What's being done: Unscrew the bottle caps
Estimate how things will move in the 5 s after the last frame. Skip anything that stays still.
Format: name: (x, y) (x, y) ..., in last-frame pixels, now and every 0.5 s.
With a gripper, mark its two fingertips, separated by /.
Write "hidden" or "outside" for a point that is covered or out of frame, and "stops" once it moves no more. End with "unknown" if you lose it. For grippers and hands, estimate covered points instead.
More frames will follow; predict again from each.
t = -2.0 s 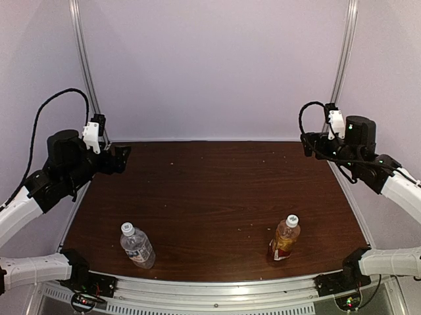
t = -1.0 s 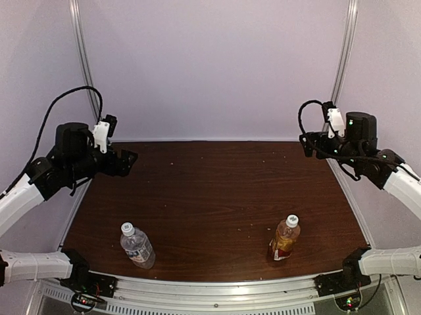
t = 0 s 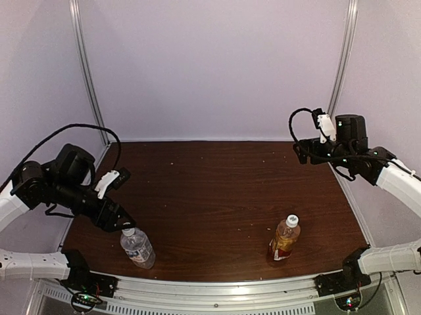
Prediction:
clear plastic water bottle: (137, 247) (139, 248) (138, 250) (147, 241) (181, 204) (212, 180) (221, 182) (225, 179) stops
white bottle cap: (128, 229) (128, 230) (128, 230) (136, 219) (165, 181) (190, 156) (198, 155) (201, 153) (201, 154) stops
robot's left gripper: (124, 216)/(135, 225) (130, 230)/(140, 240) (130, 226)/(136, 232) (141, 215)/(147, 221) (182, 178)/(188, 183) (197, 149)/(201, 153) (207, 151)/(211, 154) (210, 146)/(213, 149) (210, 148)/(213, 151) (209, 151)/(212, 154) (207, 151)/(210, 153)
robot's right gripper: (293, 147)/(317, 143) (292, 149)/(315, 144) (290, 150)/(314, 146) (289, 149)/(311, 145) (268, 145)/(287, 136) (240, 177)/(250, 156) (223, 189)/(227, 163) (218, 189)/(222, 166) (216, 186)/(219, 168) (213, 188)/(216, 168) (212, 188)/(213, 173)

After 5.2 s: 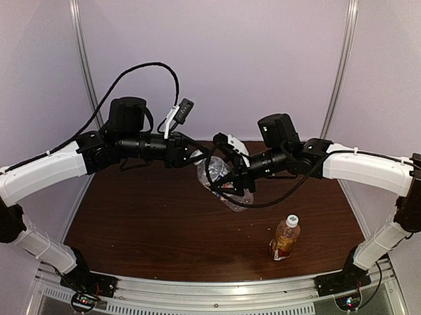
clear plastic water bottle: (224, 182) (226, 192) (223, 189) (223, 189) (224, 184) (226, 178) (228, 181) (225, 187) (224, 188) (225, 186) (227, 181)
white bottle cap: (197, 157) (202, 166) (201, 157) (202, 156) (203, 152) (205, 147) (206, 148) (201, 154) (199, 155) (200, 152) (202, 147)
robot's left gripper: (206, 150)/(209, 153) (186, 133)/(192, 149) (198, 147)/(199, 162) (203, 152)/(203, 159) (202, 147)/(204, 151) (197, 143)/(206, 143) (193, 131)/(196, 145) (210, 138)/(206, 150) (208, 138)/(205, 147) (207, 142)/(205, 148) (207, 130)/(209, 132)
robot's right gripper: (212, 188)/(213, 173) (215, 199)/(215, 186) (213, 194)/(210, 182) (213, 193)/(210, 181) (212, 186)/(213, 174) (212, 179)/(218, 167) (219, 188)/(218, 176) (212, 192)/(210, 181) (213, 191)/(210, 180) (215, 189)/(211, 179) (213, 175)/(216, 164)

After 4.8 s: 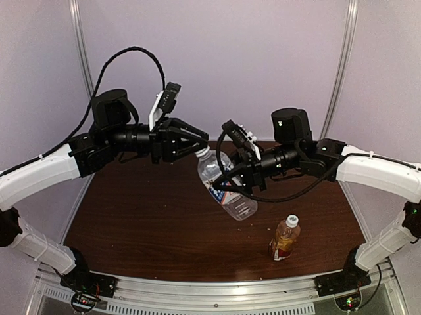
clear plastic water bottle: (226, 184) (227, 176) (228, 171) (228, 177) (229, 179) (228, 175) (228, 170) (229, 172) (230, 174) stops
white bottle cap: (201, 150) (202, 143) (203, 140) (204, 145) (204, 146) (205, 142) stops
robot's left gripper: (208, 139)/(207, 144) (204, 129)/(208, 129) (198, 125)/(206, 130) (203, 131)/(198, 147) (205, 140)/(200, 152) (207, 142)/(204, 148) (206, 131)/(208, 132) (202, 129)/(209, 129) (200, 124)/(198, 137) (209, 135)/(203, 147) (209, 136)/(204, 144)
robot's right gripper: (214, 185)/(213, 174) (213, 170)/(218, 159) (215, 173)/(219, 161) (218, 185)/(217, 174) (218, 183)/(216, 172) (216, 184)/(214, 173) (216, 169)/(220, 158) (216, 167)/(221, 157) (218, 176)/(218, 166) (220, 180)/(216, 171) (218, 180)/(215, 172)

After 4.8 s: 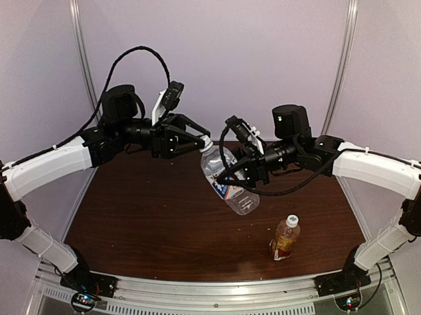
clear plastic water bottle: (229, 178) (228, 173) (229, 167) (230, 162) (230, 169) (228, 174) (227, 175) (226, 172) (225, 165) (228, 163) (228, 164)
white bottle cap: (205, 142) (206, 137) (208, 132) (209, 128) (208, 135) (205, 139) (205, 138) (205, 134) (206, 129) (209, 127) (210, 128)
robot's left gripper: (209, 135)/(204, 144) (208, 133)/(207, 137) (206, 124)/(209, 124) (204, 124)/(211, 122) (199, 111)/(199, 120) (209, 123)/(203, 135) (211, 130)/(206, 139) (210, 132)/(208, 136) (209, 123)/(212, 124) (210, 121)/(215, 121) (202, 119)/(208, 122)
robot's right gripper: (218, 180)/(215, 172) (216, 174)/(216, 165) (215, 160)/(221, 151) (217, 161)/(223, 152) (218, 174)/(219, 162) (218, 179)/(214, 168) (216, 176)/(212, 167) (215, 174)/(212, 165) (213, 161)/(216, 152) (215, 161)/(220, 151) (217, 163)/(220, 153)

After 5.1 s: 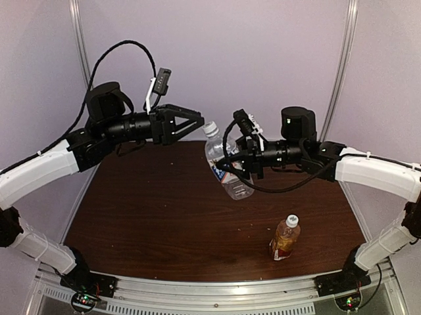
clear plastic water bottle: (228, 164) (226, 170) (225, 173) (223, 169) (221, 160) (222, 158) (222, 168) (221, 175) (220, 177) (220, 177) (218, 167)
white bottle cap: (210, 128) (208, 132) (207, 133) (206, 130) (206, 122) (207, 121) (206, 131) (201, 137) (201, 139) (201, 138) (200, 130)
robot's left gripper: (200, 116)/(204, 122) (211, 125)/(204, 137) (211, 128)/(206, 136) (210, 127)/(209, 131) (205, 119)/(209, 119) (204, 117)/(212, 118) (200, 114)/(207, 123) (204, 124)/(195, 142) (208, 131)/(200, 144) (207, 135)/(202, 143) (204, 124)/(204, 128)
robot's right gripper: (217, 165)/(219, 155) (217, 174)/(212, 165) (216, 174)/(210, 165) (214, 171)/(210, 162) (208, 158)/(212, 149) (209, 156)/(214, 147) (210, 168)/(211, 158) (212, 178)/(207, 169) (211, 180)/(206, 171) (211, 179)/(205, 170) (207, 167)/(207, 157)

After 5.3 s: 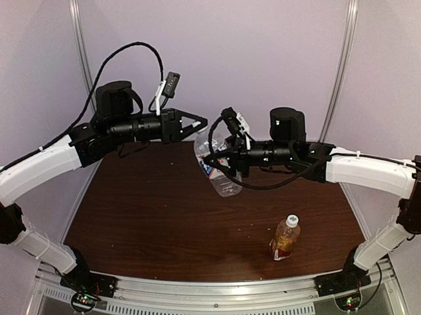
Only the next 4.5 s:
clear plastic water bottle: (218, 162) (218, 160) (218, 161) (219, 162) (220, 161) (220, 161) (220, 161) (221, 160) (225, 158) (233, 153)
white bottle cap: (200, 125) (200, 124) (200, 126) (202, 125) (205, 122) (205, 122) (204, 121) (200, 117) (187, 122) (174, 146)
robot's left gripper: (202, 120)/(205, 121) (201, 117)/(208, 116) (201, 113)/(209, 112) (197, 114)/(209, 113) (192, 116)/(204, 120) (200, 122)/(210, 126) (202, 121)/(209, 123) (203, 121)/(207, 122) (183, 112)/(188, 113) (166, 163)/(172, 164)
robot's right gripper: (205, 160)/(209, 151) (205, 157)/(212, 149) (204, 160)/(210, 151) (207, 161)/(212, 153) (208, 158)/(212, 151) (208, 158)/(212, 151) (208, 158)/(212, 151) (209, 158)/(212, 151) (213, 159)/(216, 152) (223, 149)/(227, 142)

